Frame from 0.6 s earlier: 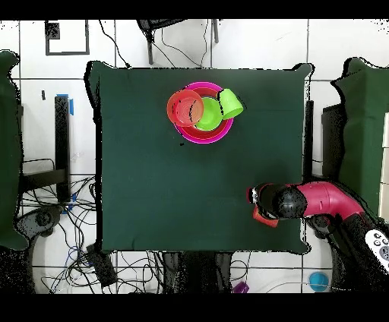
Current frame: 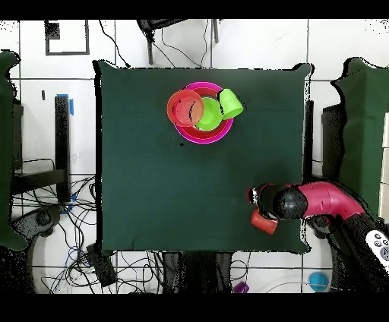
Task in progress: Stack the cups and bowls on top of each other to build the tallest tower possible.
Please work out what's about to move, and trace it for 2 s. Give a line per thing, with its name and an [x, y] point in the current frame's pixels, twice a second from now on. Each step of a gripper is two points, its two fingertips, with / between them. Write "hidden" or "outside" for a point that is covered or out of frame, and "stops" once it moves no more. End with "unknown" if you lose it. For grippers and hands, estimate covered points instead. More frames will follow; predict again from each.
red plastic cup: [264, 222] [264, 222] [266, 219] [266, 215] [267, 213]
gripper: [251, 192]/[262, 191] [250, 192]/[261, 191] [252, 191]/[263, 191] [262, 196]/[274, 197] [279, 202]/[292, 204]

